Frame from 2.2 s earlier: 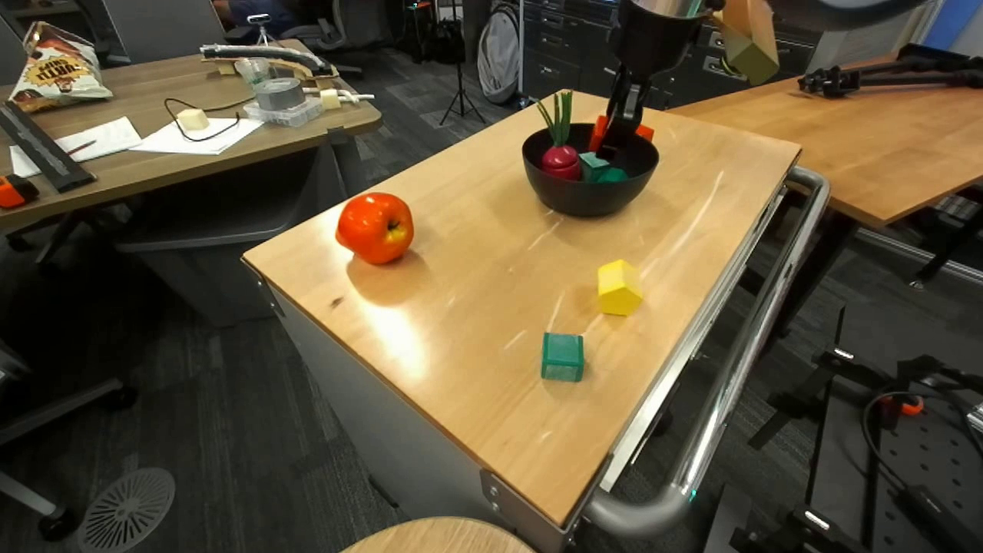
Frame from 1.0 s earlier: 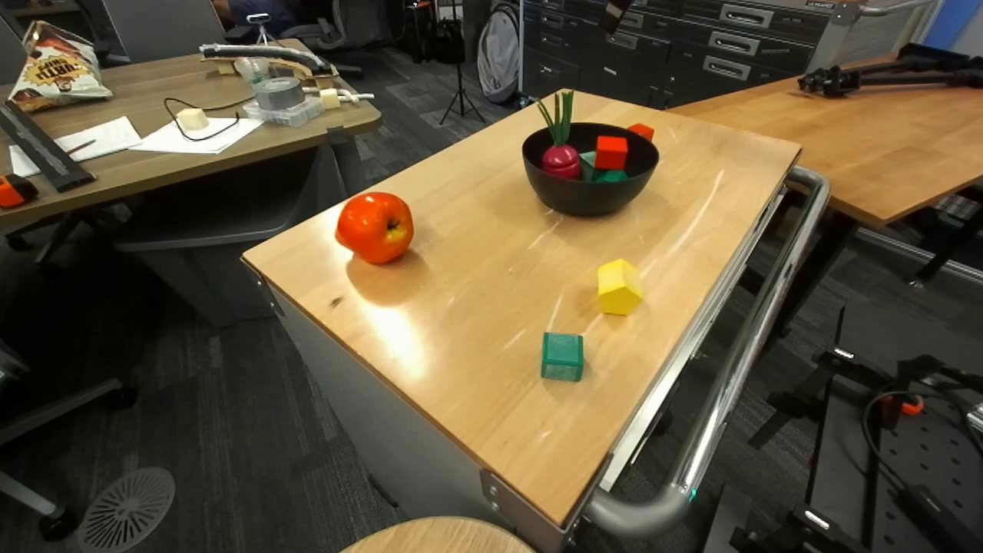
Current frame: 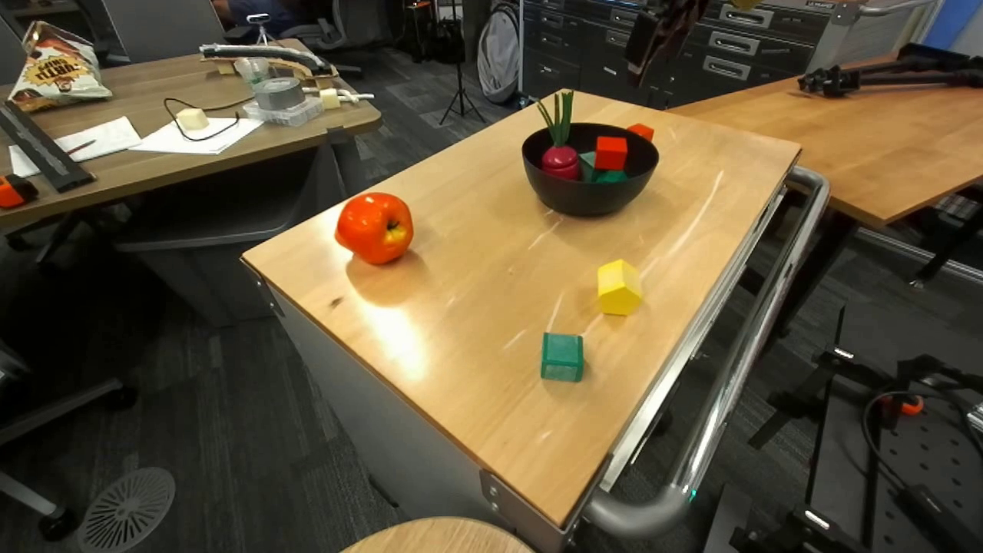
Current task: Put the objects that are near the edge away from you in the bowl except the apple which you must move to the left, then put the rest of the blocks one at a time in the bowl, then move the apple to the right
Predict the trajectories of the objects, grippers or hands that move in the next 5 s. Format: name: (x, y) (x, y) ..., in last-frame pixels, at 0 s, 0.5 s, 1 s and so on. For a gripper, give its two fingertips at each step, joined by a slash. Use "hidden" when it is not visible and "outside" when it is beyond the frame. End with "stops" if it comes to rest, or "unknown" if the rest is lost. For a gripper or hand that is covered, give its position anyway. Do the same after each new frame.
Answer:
orange-red block: (639, 137) (639, 137) (639, 137) (639, 137) (643, 137) (647, 137) (649, 124) (646, 92) (633, 81) (603, 104) (582, 138)
gripper: (668, 58)/(633, 85) (658, 98)/(623, 120) (666, 115)/(630, 134) (668, 114)/(630, 131) (669, 116)/(632, 133) (674, 132)/(638, 150) (664, 142)/(637, 156) (656, 131)/(645, 139) (635, 43)/(624, 50) (588, 64)/(578, 70) (592, 148)/(583, 156)

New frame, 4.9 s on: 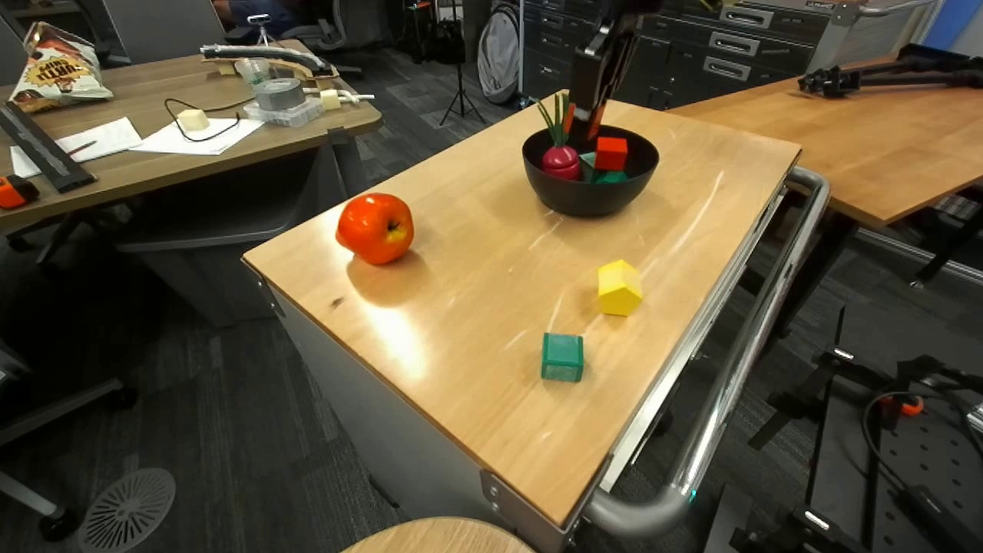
red cube: (611, 154) (611, 154) (611, 154) (611, 154) (611, 154) (611, 154) (610, 154) (610, 157) (605, 166) stops
orange-red block: (581, 121) (586, 180) (573, 182) (571, 183) (571, 183) (571, 183) hidden (556, 180) stops
yellow cube: hidden hidden hidden hidden hidden hidden hidden (631, 144) (630, 123) (610, 76) (592, 113)
dark green block: (610, 180) (611, 180) (611, 180) (611, 180) (611, 180) (611, 180) hidden (594, 183) (590, 184) stops
gripper: (587, 131)/(578, 139) (598, 152)/(585, 164) (628, 66)/(599, 85) (668, 79)/(635, 91) (657, 108)/(618, 112) (644, 130)/(604, 134) (634, 149)/(595, 154) (627, 155)/(606, 158) (634, 141)/(616, 145) (608, 75)/(589, 77) (590, 118)/(572, 123)

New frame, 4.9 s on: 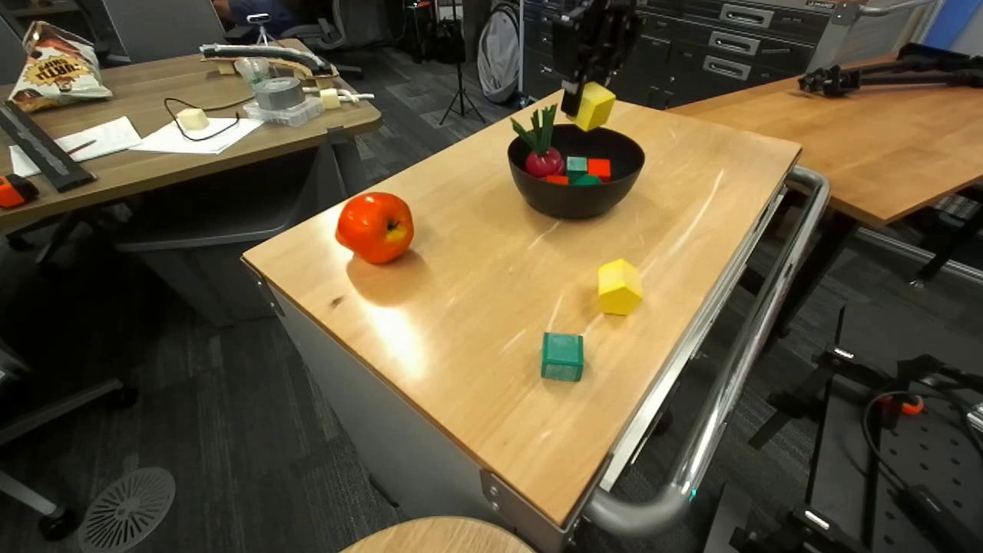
yellow cube: (591, 106) (594, 161) stops
yellow pentagonal block: (619, 287) (619, 287) (619, 287) (619, 287) (619, 287) (619, 287) (619, 287) (618, 286) (609, 273) (583, 221) (561, 92)
gripper: (588, 109)/(569, 113) (605, 108)/(576, 124) (648, 55)/(626, 81) (638, 133)/(627, 162) (642, 221)/(645, 272) (643, 274)/(654, 342) (628, 261)/(639, 336) (630, 243)/(635, 313) (620, 271)/(619, 305) (583, 221)/(578, 252) (569, 82)/(563, 113)

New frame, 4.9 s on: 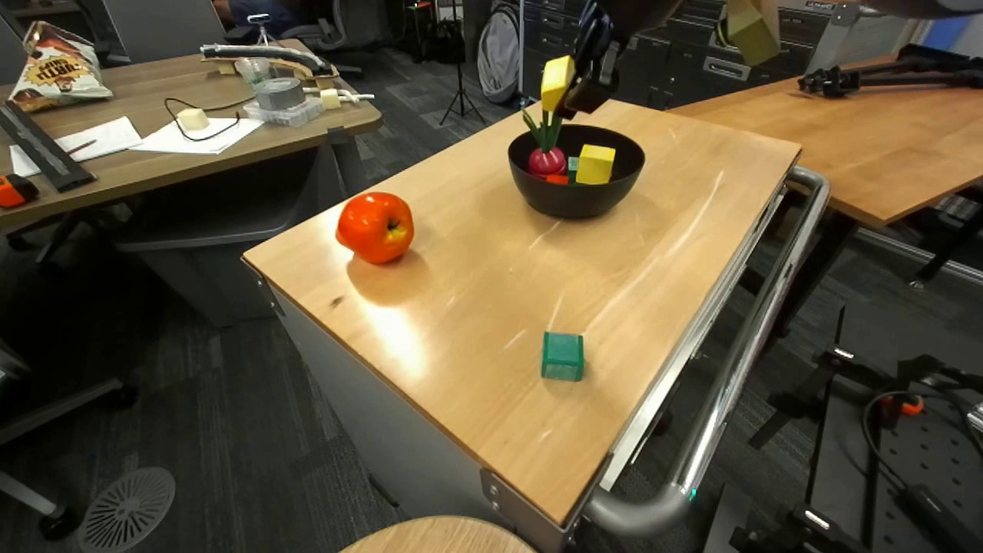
black bowl: (576, 170) (573, 170) (572, 170) (566, 174) (559, 178) stops
yellow pentagonal block: (562, 84) (551, 142) (532, 157) (524, 164) (520, 172) (519, 174) (519, 174) (519, 174) hidden hidden (519, 174)
teal cube: (562, 356) (562, 356) (562, 356) (562, 356) (562, 356) (562, 356) (562, 356) (562, 357) (562, 360) (558, 362) (555, 183)
gripper: (566, 85)/(561, 116) (563, 153)/(555, 179) (554, 142)/(532, 180) (541, 153)/(515, 198) (570, 157)/(566, 216) (606, 184)/(614, 251) (599, 265)/(625, 348) (581, 316)/(608, 406) (569, 339)/(589, 419) (561, 354)/(568, 391) (552, 192)/(551, 224)

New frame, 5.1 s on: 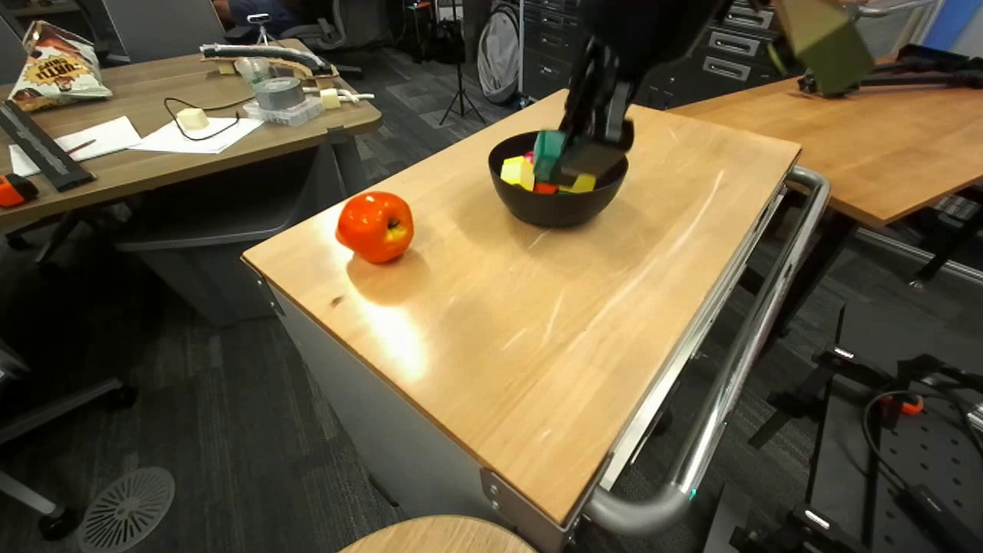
teal cube: (555, 157) (576, 130) (554, 149) (547, 165) stops
gripper: (560, 155)/(558, 186) (596, 104)/(589, 131) (570, 138)/(560, 165) (562, 105)/(538, 161) (539, 129)/(515, 186) (561, 46)/(521, 87) (628, 32)/(579, 45) (622, 47)/(572, 59) (605, 90)/(557, 97) (600, 118)/(554, 128) (599, 139)/(555, 150)

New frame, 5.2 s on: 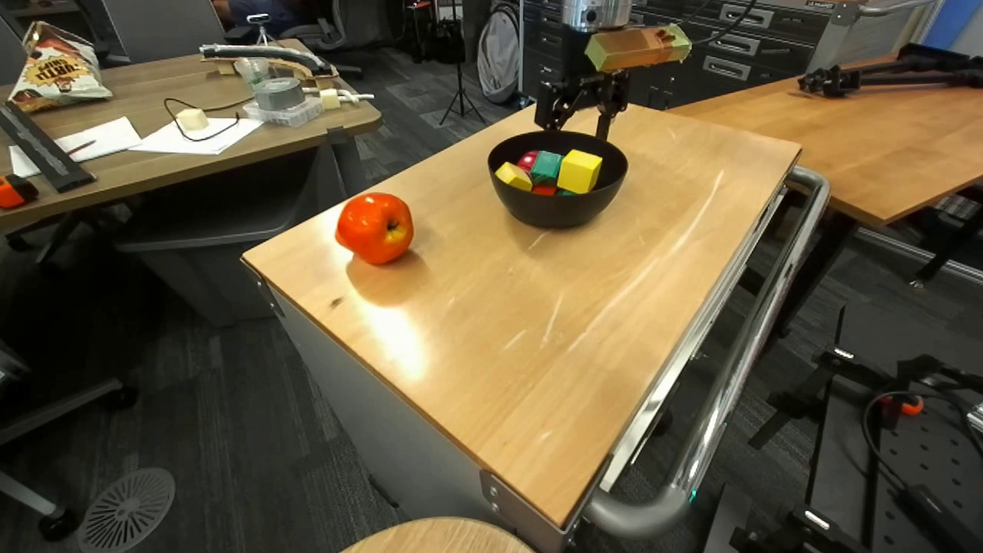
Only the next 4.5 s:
orange-red block: hidden hidden (567, 104) (559, 91) (556, 122) (554, 151) stops
gripper: (599, 143)/(555, 154) (586, 151)/(563, 157) (577, 120)/(556, 126) (564, 80)/(543, 86) (566, 128)/(544, 134) (568, 126)/(531, 139) (567, 119)/(528, 136) (510, 99)/(469, 114) (419, 153)/(374, 170) (408, 186)/(366, 204)

